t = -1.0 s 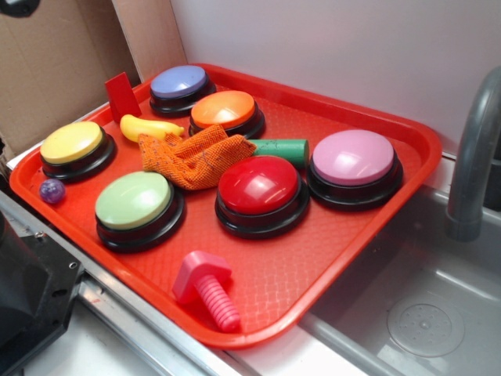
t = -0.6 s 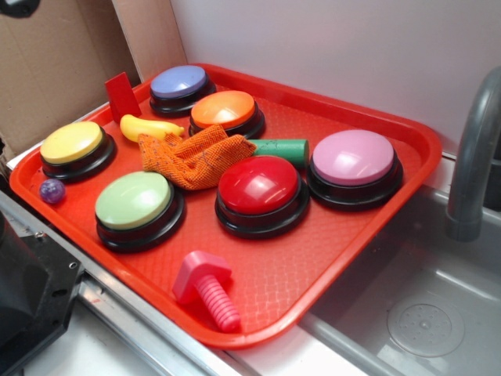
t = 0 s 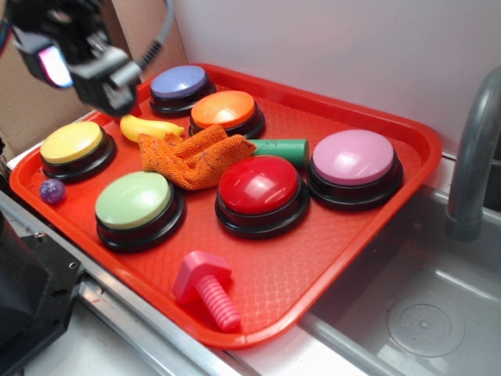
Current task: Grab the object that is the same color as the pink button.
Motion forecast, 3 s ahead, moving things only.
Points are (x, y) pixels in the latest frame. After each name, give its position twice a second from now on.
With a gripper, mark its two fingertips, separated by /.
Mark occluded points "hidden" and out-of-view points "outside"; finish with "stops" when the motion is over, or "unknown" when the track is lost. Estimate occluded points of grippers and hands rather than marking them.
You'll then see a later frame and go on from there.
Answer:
pink plastic toy bolt: (206, 288) (206, 288) (206, 288) (204, 287) (202, 287) (151, 199) (100, 112)
robot's right gripper: (76, 92)/(121, 111) (144, 177)/(197, 202) (192, 245)/(248, 272) (206, 274)/(262, 302) (211, 276)/(242, 290) (183, 222)/(206, 234) (125, 106)/(144, 114)

